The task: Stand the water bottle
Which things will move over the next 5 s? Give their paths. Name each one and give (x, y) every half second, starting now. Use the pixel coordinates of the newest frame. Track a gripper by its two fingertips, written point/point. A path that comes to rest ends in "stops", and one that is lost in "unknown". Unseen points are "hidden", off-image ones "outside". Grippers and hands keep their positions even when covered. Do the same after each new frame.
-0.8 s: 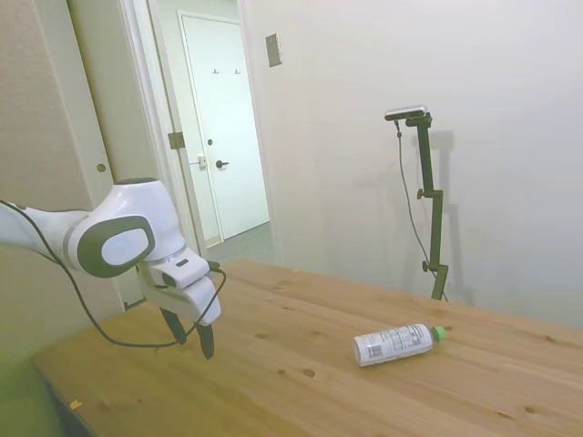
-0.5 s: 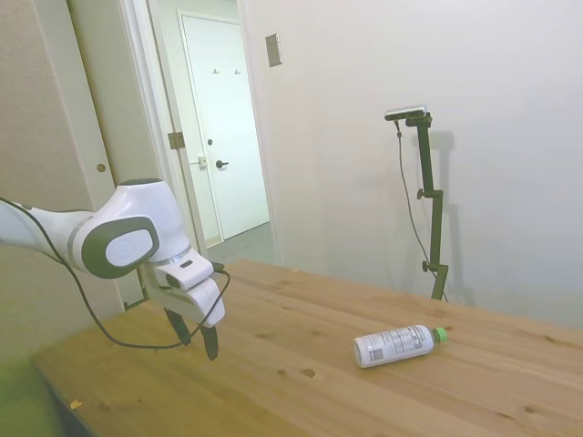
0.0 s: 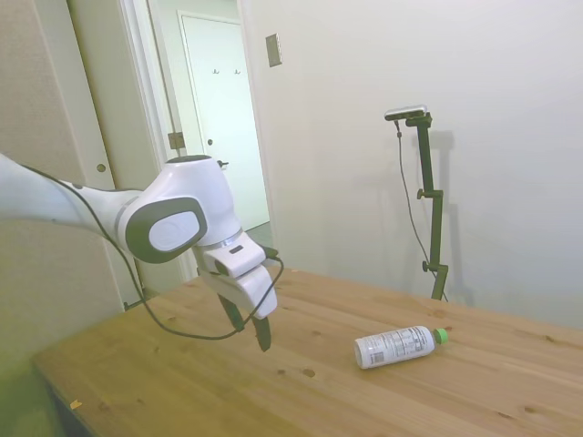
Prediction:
white water bottle with green cap: (398, 347) (398, 347) (398, 347) (398, 347) (398, 347) (398, 347) (398, 347) (394, 348) (387, 350) (380, 346) (375, 317)
gripper: (260, 346)/(237, 330) (317, 326)/(291, 310) (411, 316)/(382, 300) (443, 313)/(415, 298) (450, 329)/(425, 313) (452, 340)/(429, 324) (452, 346)/(429, 330) (444, 345)/(428, 332) (434, 344)/(427, 338) (423, 334)/(418, 328) (415, 260)/(409, 255)

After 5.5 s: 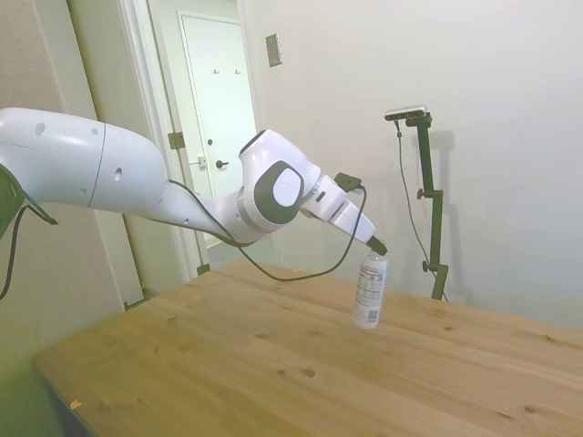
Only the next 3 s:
white water bottle with green cap: (371, 289) (354, 286) (344, 286) (347, 289) stops
gripper: (385, 251)/(380, 248) (348, 244)/(344, 242) (348, 253)/(345, 251) (350, 255)/(346, 252) (352, 255)/(345, 251) (353, 241)/(338, 235) (324, 250)/(305, 245)

